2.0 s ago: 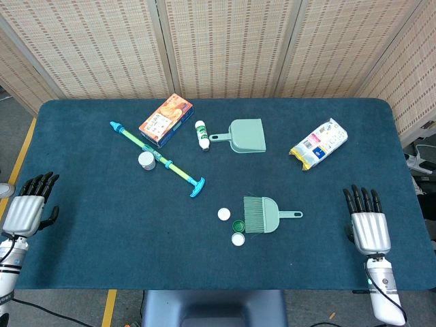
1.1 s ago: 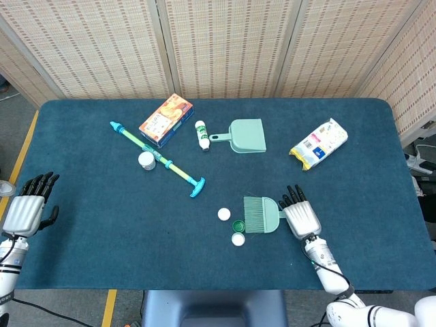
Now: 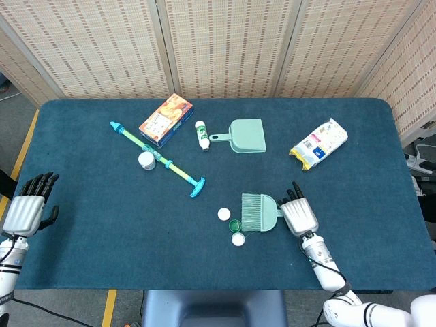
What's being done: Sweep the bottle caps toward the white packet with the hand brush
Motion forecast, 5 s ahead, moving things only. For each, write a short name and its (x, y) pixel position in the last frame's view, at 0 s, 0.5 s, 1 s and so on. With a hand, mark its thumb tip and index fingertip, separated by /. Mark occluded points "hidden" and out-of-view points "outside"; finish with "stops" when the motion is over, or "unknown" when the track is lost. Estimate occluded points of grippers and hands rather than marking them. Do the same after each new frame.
mint green hand brush: (265, 213) (250, 210) (221, 221) (217, 218) (228, 213) (260, 205) (305, 195) (283, 199) (250, 222) (258, 225) (287, 208)
white bottle cap: (224, 214) (224, 214) hidden hidden hidden hidden (264, 187) stops
green bottle cap: (235, 225) hidden hidden hidden hidden hidden hidden hidden (298, 193) (298, 193) hidden
white bottle cap: (238, 239) (238, 239) (238, 239) (238, 239) (238, 239) (242, 241) (242, 241) (242, 241) (242, 241) hidden (262, 256)
left robot hand: (57, 206)/(58, 175) (57, 206)/(58, 175) (57, 206)/(58, 175) (57, 206)/(58, 175) (57, 206)/(58, 175) (57, 206)/(58, 175) (57, 206)/(58, 175) (60, 210)/(63, 178) (65, 215)/(69, 184) stops
right robot hand: (285, 215)/(278, 202) (272, 213)/(263, 197) (235, 214)/(225, 205) (231, 209)/(220, 193) (246, 206)/(235, 186) (279, 200)/(269, 178) (325, 192)/(317, 169) (302, 194)/(294, 174) (267, 212)/(257, 195) (275, 214)/(265, 196) (306, 200)/(297, 180)

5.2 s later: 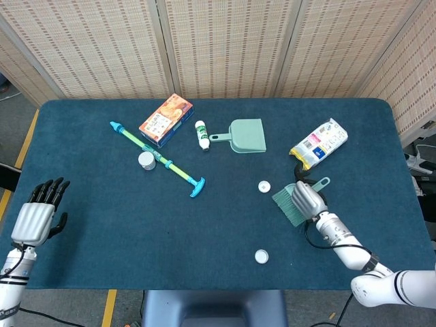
mint green hand brush: (299, 201) (271, 185) (289, 181) (294, 185) (262, 215) (250, 242) (258, 250) (270, 246) (287, 228) (311, 199) (306, 186)
white bottle cap: (264, 187) hidden hidden hidden (289, 179) (289, 179) (289, 179) (289, 179) (289, 179) (289, 179) hidden
left robot hand: (65, 213)/(69, 182) (63, 215)/(68, 184) (64, 217)/(68, 185) (65, 217)/(70, 186) (66, 217)/(70, 186) (66, 218)/(71, 187) (67, 219)/(72, 188) stops
right robot hand: (318, 195)/(309, 173) (290, 178)/(282, 158) (309, 177)/(301, 155) (314, 180)/(306, 159) (281, 204)/(273, 185) (268, 226)/(256, 210) (275, 234)/(258, 220) (287, 233)/(268, 218) (307, 215)/(288, 199) (330, 191)/(314, 174) (326, 178)/(317, 159)

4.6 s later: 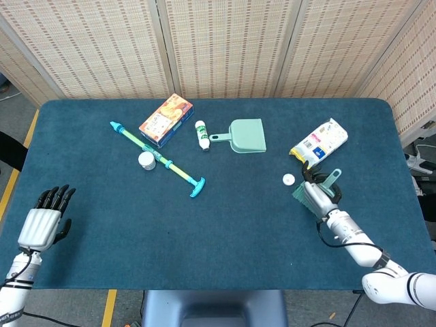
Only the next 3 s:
mint green hand brush: (315, 193) (303, 184) (301, 176) (296, 185) (291, 203) (288, 223) (288, 222)
right robot hand: (334, 186)/(320, 168) (324, 176)/(316, 157) (321, 170)/(311, 150) (315, 179)/(304, 164) (311, 200)/(301, 187) (309, 222)/(300, 206) (308, 222)/(297, 201)

